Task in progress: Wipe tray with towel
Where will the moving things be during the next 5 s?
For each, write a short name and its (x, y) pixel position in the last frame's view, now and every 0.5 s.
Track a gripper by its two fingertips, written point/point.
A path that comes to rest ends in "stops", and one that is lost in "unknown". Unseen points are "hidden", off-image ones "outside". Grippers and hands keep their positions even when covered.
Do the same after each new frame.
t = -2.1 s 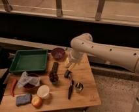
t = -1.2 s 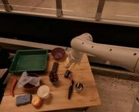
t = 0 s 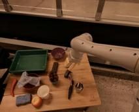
white paper towel: (28, 80) (28, 80) (28, 80) (28, 80) (28, 80) (28, 80) (28, 80) (28, 80) (28, 81) (27, 81) (28, 76)
robot's right gripper: (67, 66)/(79, 64) (58, 66)/(70, 62) (43, 68)/(55, 62) (37, 69)/(49, 62) (33, 71)/(44, 63) (27, 78)/(37, 69) (27, 79)/(37, 69) (26, 83)/(36, 74) (27, 84)/(35, 77) (30, 80)/(31, 79) (30, 73)/(31, 72)

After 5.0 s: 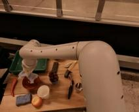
white paper towel: (28, 76) (35, 65) (36, 61) (36, 61) (31, 62) (29, 63) (30, 64) (33, 60) (26, 61) (27, 63) (34, 60)
robot's right gripper: (30, 73)/(31, 72) (37, 62)/(37, 62) (38, 58)/(39, 58) (38, 58)/(39, 58) (33, 58)/(34, 58) (30, 61)/(31, 61) (33, 61)/(34, 61) (36, 58)/(37, 57) (27, 58)/(28, 57) (28, 62)/(29, 61) (37, 58)/(37, 57)

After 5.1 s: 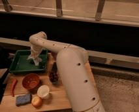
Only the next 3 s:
white paper towel: (35, 59) (29, 60) (31, 65) (30, 63) (29, 62) (28, 62) (26, 65)
robot's right gripper: (36, 56)/(37, 56) (31, 57)/(32, 56) (32, 63)/(33, 62) (36, 58)/(37, 57) (35, 54)/(36, 54) (29, 59)/(29, 59) (29, 63)/(30, 62)

